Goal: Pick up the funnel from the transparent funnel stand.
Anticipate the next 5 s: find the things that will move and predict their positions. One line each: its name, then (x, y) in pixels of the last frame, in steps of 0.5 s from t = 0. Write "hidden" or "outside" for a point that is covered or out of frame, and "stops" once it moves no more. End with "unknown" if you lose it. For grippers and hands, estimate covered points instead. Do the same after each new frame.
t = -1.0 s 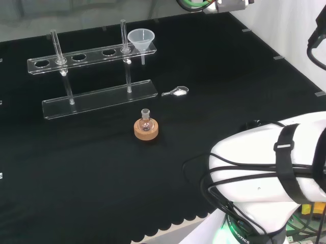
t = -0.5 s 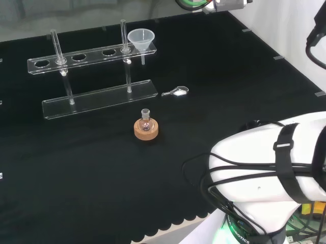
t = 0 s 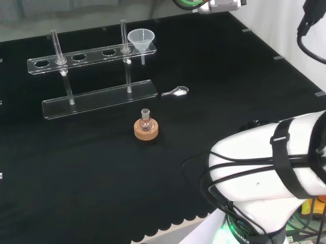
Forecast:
robot's hand: outside outside outside (143, 2) (137, 18) (135, 30) (137, 37) (138, 38) (137, 37) (138, 38) (146, 36)

